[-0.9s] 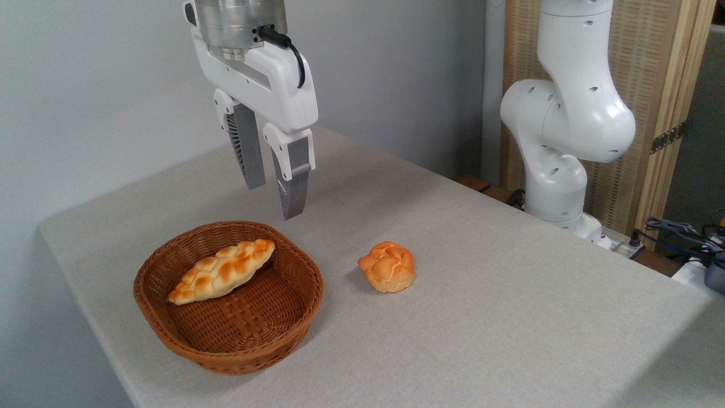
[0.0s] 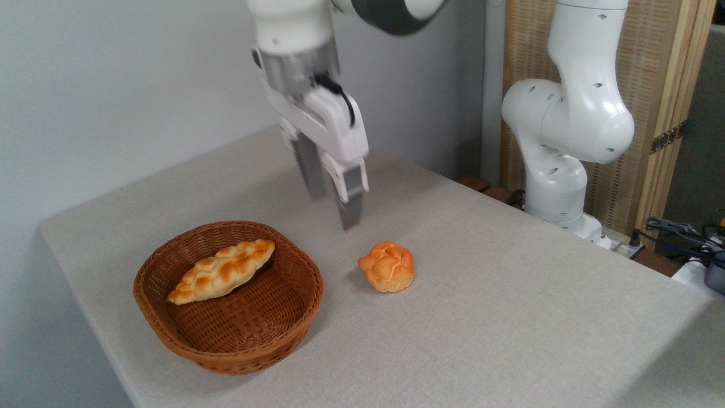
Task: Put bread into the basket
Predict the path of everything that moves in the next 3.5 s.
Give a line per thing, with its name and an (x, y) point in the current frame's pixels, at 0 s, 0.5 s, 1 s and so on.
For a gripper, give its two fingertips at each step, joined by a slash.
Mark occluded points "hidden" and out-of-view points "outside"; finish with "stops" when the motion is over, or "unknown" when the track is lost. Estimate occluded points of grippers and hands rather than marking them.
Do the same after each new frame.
round orange bread bun: (387, 266) (390, 267) (392, 267) (323, 271) (254, 274) (249, 291) (243, 307) (240, 317)
white robot gripper with gray fingers: (317, 197)/(351, 226) (350, 227)/(375, 251) (383, 256)/(399, 277) (315, 258)/(327, 279) (248, 261)/(256, 282) (260, 236)/(278, 260) (272, 212)/(300, 237) (280, 197)/(314, 223)

